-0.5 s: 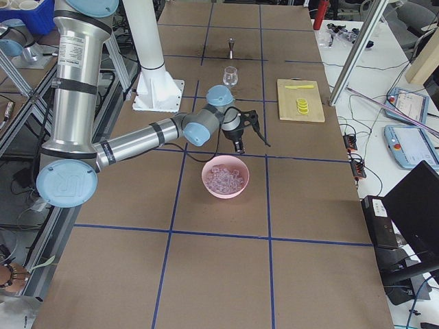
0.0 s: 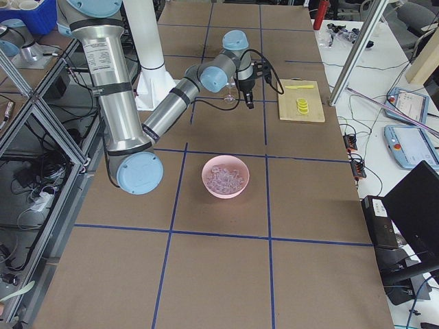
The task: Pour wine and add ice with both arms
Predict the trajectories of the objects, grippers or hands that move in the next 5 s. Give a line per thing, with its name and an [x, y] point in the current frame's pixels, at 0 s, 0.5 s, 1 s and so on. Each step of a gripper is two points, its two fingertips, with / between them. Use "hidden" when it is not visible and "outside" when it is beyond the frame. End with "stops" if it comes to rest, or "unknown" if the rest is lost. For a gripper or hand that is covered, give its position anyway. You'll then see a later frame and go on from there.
clear ice cube: [250, 108] [244, 93] [238, 78] [233, 67] [232, 68] [230, 70] [230, 73] [230, 78] [230, 83] stops
robot's right gripper: [250, 103]/[251, 107] [241, 79]/[241, 82] [236, 69]/[236, 72] [232, 67]/[232, 70] [230, 68]/[230, 71] [229, 64]/[228, 72] [239, 69]/[239, 79] [253, 94]/[258, 106] [249, 149]/[256, 166] [225, 203]/[225, 225] [218, 211]/[216, 235]

